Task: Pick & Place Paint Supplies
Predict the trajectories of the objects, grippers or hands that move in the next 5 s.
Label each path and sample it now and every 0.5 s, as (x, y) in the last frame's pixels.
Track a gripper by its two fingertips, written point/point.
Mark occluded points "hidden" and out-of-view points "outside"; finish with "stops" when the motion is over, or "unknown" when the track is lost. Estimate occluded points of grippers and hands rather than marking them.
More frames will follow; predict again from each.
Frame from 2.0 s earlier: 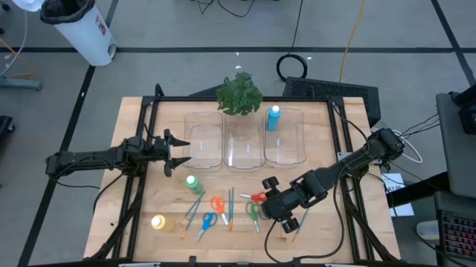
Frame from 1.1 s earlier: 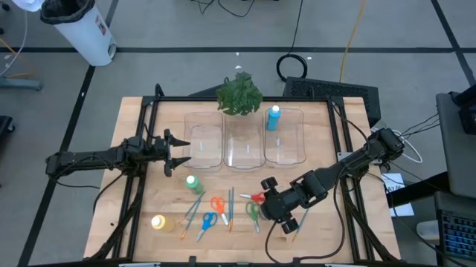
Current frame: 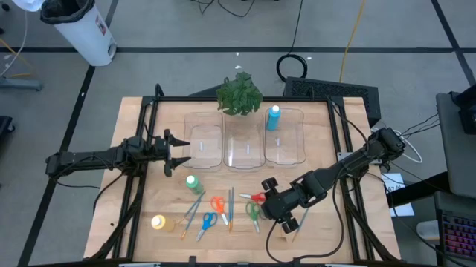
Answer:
dark gray paint bottle: (267, 210) (269, 208) (279, 167) (290, 125) (292, 120) stops
robot's right gripper: (268, 215)/(264, 206) (268, 213)/(266, 207) (272, 177)/(272, 171) (291, 121)/(294, 117) (293, 112)/(296, 109) (293, 114)/(296, 111) (290, 115)/(295, 109) (291, 115)/(297, 106) (285, 190)/(281, 178) (295, 229)/(289, 219) (300, 234)/(294, 227)

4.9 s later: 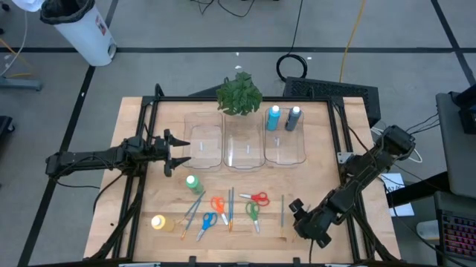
blue-handled paintbrush: (301, 222) (301, 222) hidden hidden (286, 231) (264, 212) (251, 192) (259, 205) (276, 235) (289, 253) (297, 258)
robot's right gripper: (300, 235)/(294, 226) (298, 239)/(293, 233) (296, 240)/(293, 236) (294, 237)/(294, 237) (280, 233)/(280, 233) (256, 205)/(256, 205) (243, 182)/(243, 182) (255, 207)/(254, 207) (271, 236)/(271, 236) (289, 256)/(289, 256) (301, 260)/(301, 260)

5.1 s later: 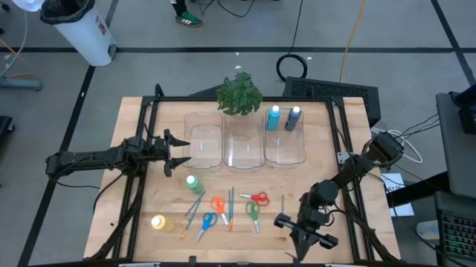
blue-handled paintbrush: (297, 258) (286, 251) (258, 219) (248, 205) (242, 173) (239, 149) (241, 141) (245, 145) stops
robot's right gripper: (300, 260)/(300, 260) (292, 257)/(292, 257) (251, 213)/(251, 213) (244, 197)/(244, 197) (240, 168)/(240, 168) (227, 134)/(227, 134) (238, 131)/(238, 131) (243, 128)/(244, 127) (239, 135)/(244, 128) (253, 216)/(247, 201) (281, 225)/(276, 214)

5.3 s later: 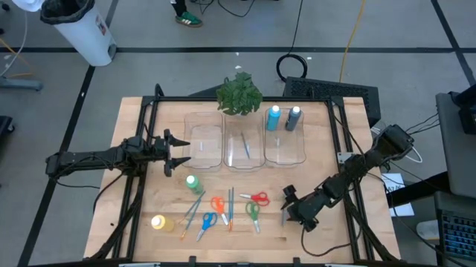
gray-handled paintbrush: (283, 215) (271, 201) (273, 201) (274, 201) (274, 201) (274, 201) (274, 201) (274, 201) (274, 201) (274, 201) (271, 204)
robot's right gripper: (287, 219)/(282, 209) (274, 196)/(274, 186) (271, 189)/(273, 180) (273, 186)/(274, 179) (276, 196)/(276, 192) (280, 216)/(280, 215) (275, 221)/(273, 219) (275, 226)/(269, 219) (278, 216)/(275, 214) (276, 215)/(276, 215) (269, 212)/(269, 212)

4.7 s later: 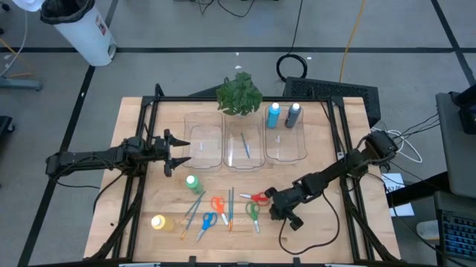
gray-handled paintbrush: (274, 201) (269, 206) (257, 195) (263, 204) (269, 211) (300, 234) (300, 236) (274, 211) (269, 202) (265, 193) (261, 183)
robot's right gripper: (274, 215)/(274, 215) (264, 209)/(264, 209) (250, 191)/(250, 191) (252, 201)/(252, 201) (266, 210)/(266, 210) (304, 241)/(304, 241) (305, 242)/(305, 242) (270, 210)/(270, 210) (254, 173)/(254, 173) stops

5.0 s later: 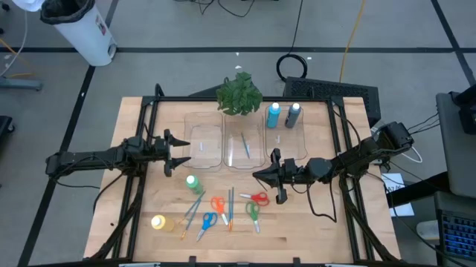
gray-handled paintbrush: (261, 183) (260, 171) (252, 150) (248, 145) (251, 146) stops
robot's right gripper: (253, 174)/(253, 174) (253, 165)/(253, 165) (248, 139)/(248, 139) (243, 132)/(243, 132) (240, 135)/(242, 133) (233, 153)/(236, 143) (243, 197)/(240, 186) (261, 214)/(258, 203) (267, 212)/(265, 203) (272, 205)/(272, 200) (272, 201)/(272, 200)

